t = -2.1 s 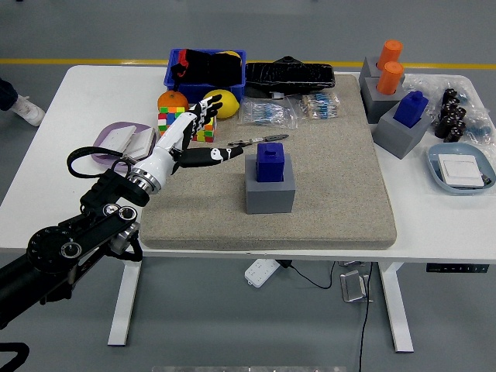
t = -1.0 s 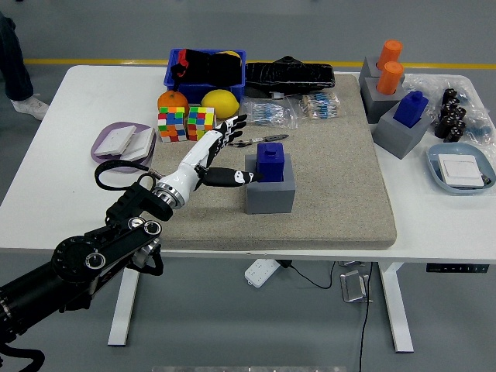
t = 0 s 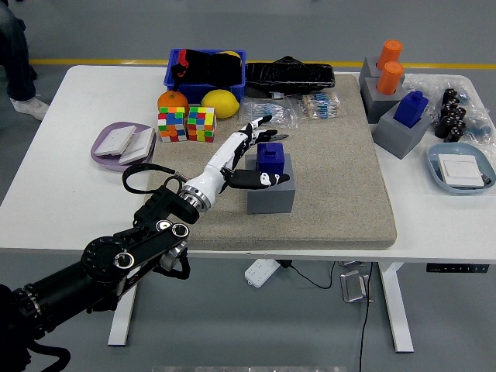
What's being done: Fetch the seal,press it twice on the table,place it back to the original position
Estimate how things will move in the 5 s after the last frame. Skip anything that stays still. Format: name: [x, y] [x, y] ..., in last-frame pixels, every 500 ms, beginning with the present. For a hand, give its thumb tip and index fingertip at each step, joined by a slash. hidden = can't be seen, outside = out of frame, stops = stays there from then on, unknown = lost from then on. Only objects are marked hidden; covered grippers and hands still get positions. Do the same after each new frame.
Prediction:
blue block seal: [270, 163] [270, 163] [270, 163] [270, 164] [272, 164] [277, 154] [258, 135] [236, 128] [219, 135] [205, 153] [200, 169]
white and black robot hand: [289, 177]/[271, 117] [285, 175]/[269, 122] [283, 177]/[268, 124] [282, 177]/[267, 125] [284, 175]/[270, 124] [284, 163]/[271, 113] [262, 142]/[249, 92] [239, 134]/[227, 85] [224, 140]/[217, 91] [212, 159]/[212, 112] [208, 176]/[212, 132]

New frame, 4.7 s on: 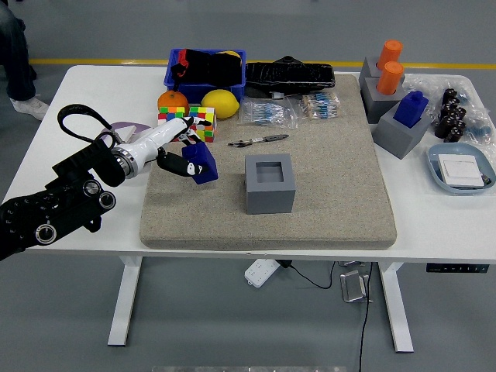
blue block seal: [200, 163] [199, 173] [200, 179] [202, 170] [220, 144] [247, 141] [264, 152] [274, 160] [273, 160] [271, 160] [268, 160]
white and black robot hand: [208, 169]/[211, 124] [208, 181]/[213, 137] [209, 187]/[215, 144] [212, 178]/[218, 134] [230, 150]/[231, 101] [257, 147]/[258, 95] [275, 159]/[279, 109] [285, 166]/[292, 118] [284, 166]/[290, 118] [282, 167]/[289, 120] [280, 166]/[286, 119]

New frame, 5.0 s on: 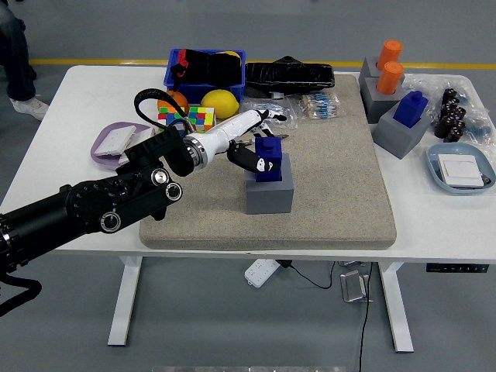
white and black robot hand: [280, 166]/[286, 119] [284, 167]/[291, 120] [281, 166]/[288, 119] [279, 167]/[286, 120] [279, 170]/[287, 123] [278, 172]/[288, 123] [278, 174]/[287, 120] [291, 161]/[286, 106] [234, 77]/[216, 52] [153, 77]/[124, 57] [117, 72]/[81, 50]

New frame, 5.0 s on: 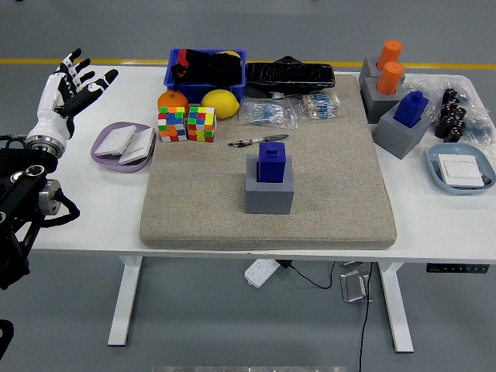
white and black robot hand: [117, 72]/[81, 50] [94, 81]/[55, 62] [73, 89]/[31, 71] [66, 100]/[24, 81] [63, 110]/[22, 89] [68, 115]/[29, 94] [78, 120]/[40, 99] [82, 126]/[46, 105] [85, 127]/[49, 106] [86, 128]/[50, 107] [82, 130]/[48, 109]

